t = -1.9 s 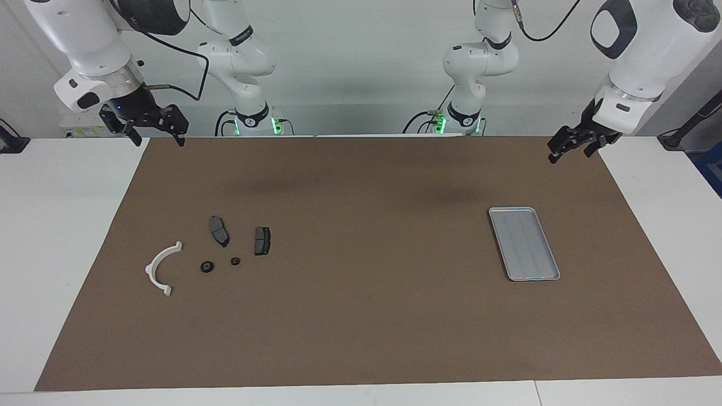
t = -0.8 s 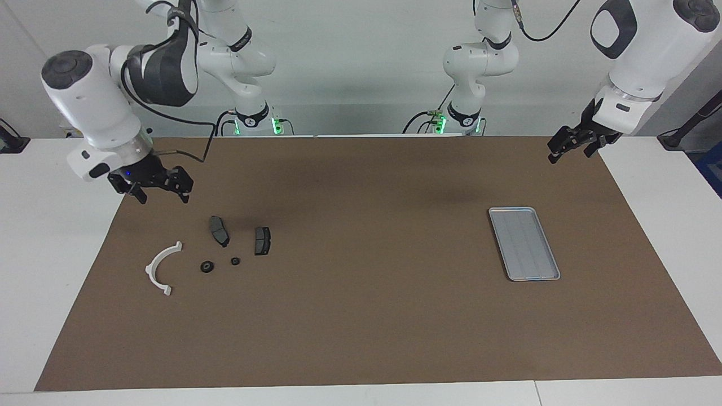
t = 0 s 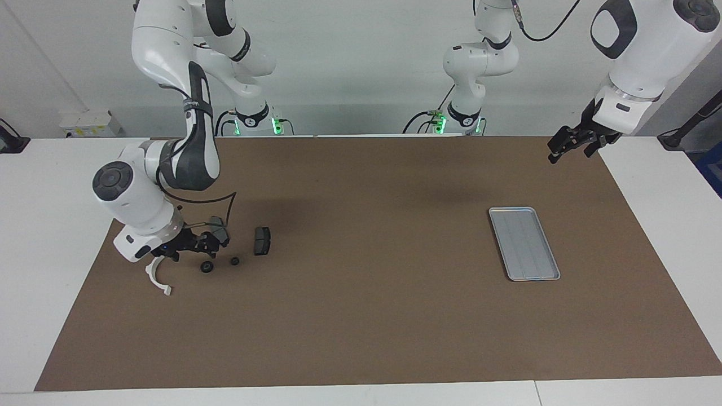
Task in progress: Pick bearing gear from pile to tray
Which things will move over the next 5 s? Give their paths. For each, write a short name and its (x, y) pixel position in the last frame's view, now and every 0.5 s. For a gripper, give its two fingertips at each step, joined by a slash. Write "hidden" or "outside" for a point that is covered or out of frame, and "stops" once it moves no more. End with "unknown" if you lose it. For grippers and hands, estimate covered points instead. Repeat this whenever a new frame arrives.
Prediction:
larger black bearing gear: (206, 266) (206, 266) (206, 266) (206, 266) (214, 262) (231, 248) (293, 222) (344, 206) (372, 213) (380, 223) (377, 228)
robot's left gripper: (555, 160)/(588, 154) (555, 160)/(588, 154) (555, 160)/(588, 154) (555, 160)/(588, 154) (555, 160)/(588, 154) (555, 160)/(588, 154) (555, 160)/(588, 154) (555, 160)/(588, 154) (554, 159)/(587, 153) (551, 159)/(584, 153) (531, 165)/(558, 152)
robot's right gripper: (178, 258)/(212, 255) (187, 270)/(220, 266) (192, 269)/(222, 264) (200, 268)/(217, 266) (205, 268)/(217, 266) (223, 248)/(237, 246) (297, 219)/(311, 219) (354, 202)/(367, 203) (378, 212)/(390, 211) (375, 226)/(386, 225) (371, 231)/(382, 230)

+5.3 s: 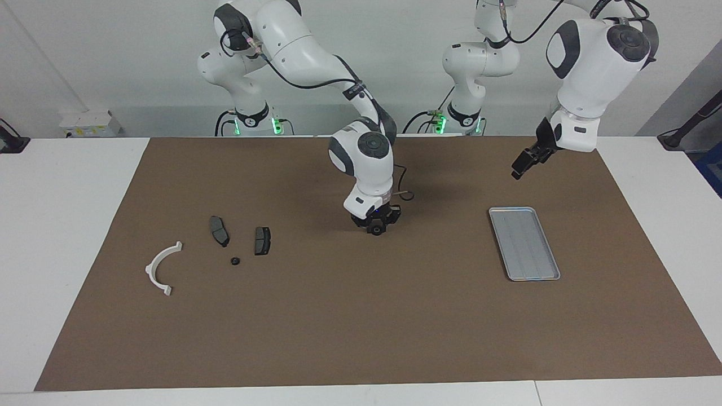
larger black bearing gear: (377, 230) (377, 230) (377, 230) (377, 230) (377, 230) (377, 230) (377, 230) (382, 230) (418, 227) (486, 220) (522, 222)
robot's left gripper: (518, 176)/(541, 161) (492, 192)/(510, 174) (438, 214)/(455, 195) (375, 237)/(395, 219) (369, 242)/(390, 224) (369, 241)/(387, 224) (369, 240)/(385, 225) (373, 235)/(381, 228) (412, 235)/(420, 228) (484, 221)/(493, 215) (521, 231)/(530, 226)
robot's right gripper: (370, 232)/(384, 230) (349, 233)/(380, 231) (275, 246)/(310, 242) (223, 257)/(257, 251) (216, 256)/(247, 249) (221, 257)/(250, 251) (218, 259)/(248, 252) (215, 262)/(244, 254) (226, 264)/(255, 257) stops

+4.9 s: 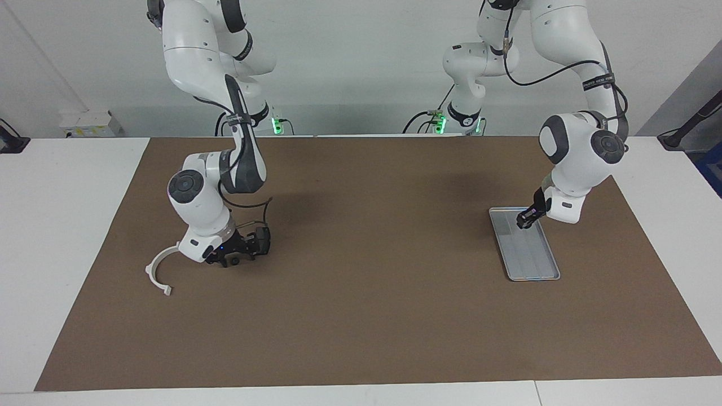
smaller black bearing gear: (235, 261) (235, 261) (235, 261) (235, 261) (296, 233) (367, 199) (388, 206) (384, 219) stops
robot's left gripper: (521, 227)/(530, 222) (517, 231)/(525, 226) (518, 229)/(525, 224) (515, 229)/(523, 224) (513, 230)/(527, 221) (516, 230)/(537, 217) (511, 231)/(532, 218) (499, 232)/(520, 218) (490, 232)/(510, 218) (475, 233)/(494, 217) (465, 234)/(483, 217)
robot's right gripper: (226, 265)/(252, 258) (224, 264)/(246, 258) (230, 262)/(238, 260) (236, 259)/(244, 257) (294, 233)/(303, 231) (361, 201)/(370, 200) (385, 210)/(393, 209) (381, 220)/(388, 219) (381, 224)/(388, 223) (374, 225)/(396, 221) (353, 227)/(384, 223)

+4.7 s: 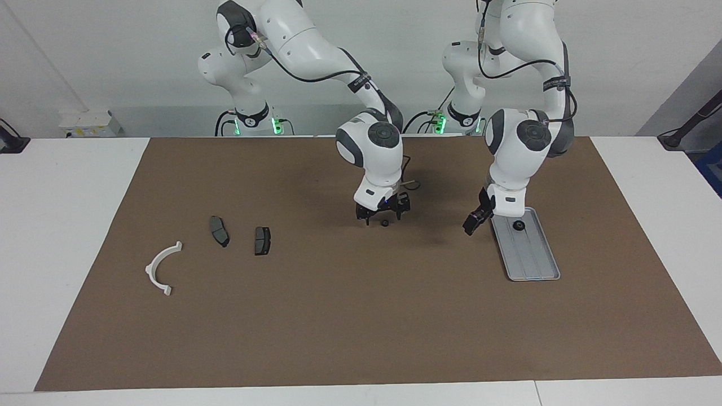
smaller black bearing gear: (385, 222) (385, 222) (385, 222) (385, 222) (385, 222) (385, 222) (384, 222) (384, 222) hidden (513, 229) (524, 244)
robot's left gripper: (470, 233)/(489, 217) (453, 233)/(471, 216) (398, 238)/(419, 221) (379, 241)/(400, 225) (378, 236)/(395, 223) (376, 233)/(394, 220) (378, 229)/(389, 221) (387, 226)/(392, 222) (457, 221)/(462, 217) (516, 232)/(521, 228) (524, 248)/(529, 244)
robot's right gripper: (369, 224)/(398, 219) (330, 228)/(364, 225) (237, 213)/(276, 208) (179, 175)/(218, 173) (154, 171)/(194, 169) (139, 161)/(180, 160) stops

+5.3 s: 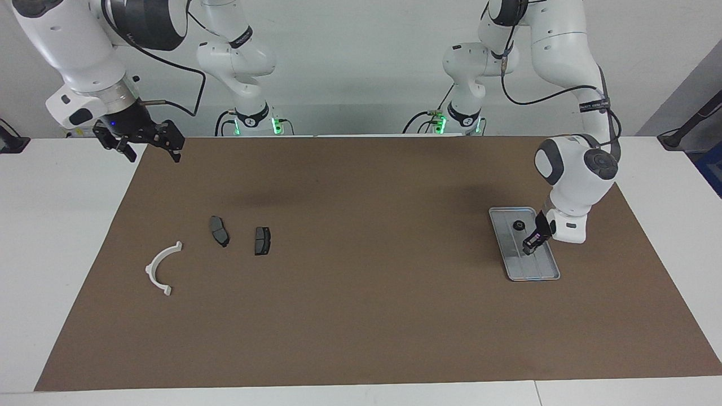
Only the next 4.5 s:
robot's left gripper: (528, 253)/(533, 249) (523, 255)/(528, 251) (518, 257)/(531, 247) (529, 238)/(549, 223) (546, 188)/(569, 172) (556, 170)/(582, 159) (556, 173)/(583, 162) (547, 175)/(575, 166) stops

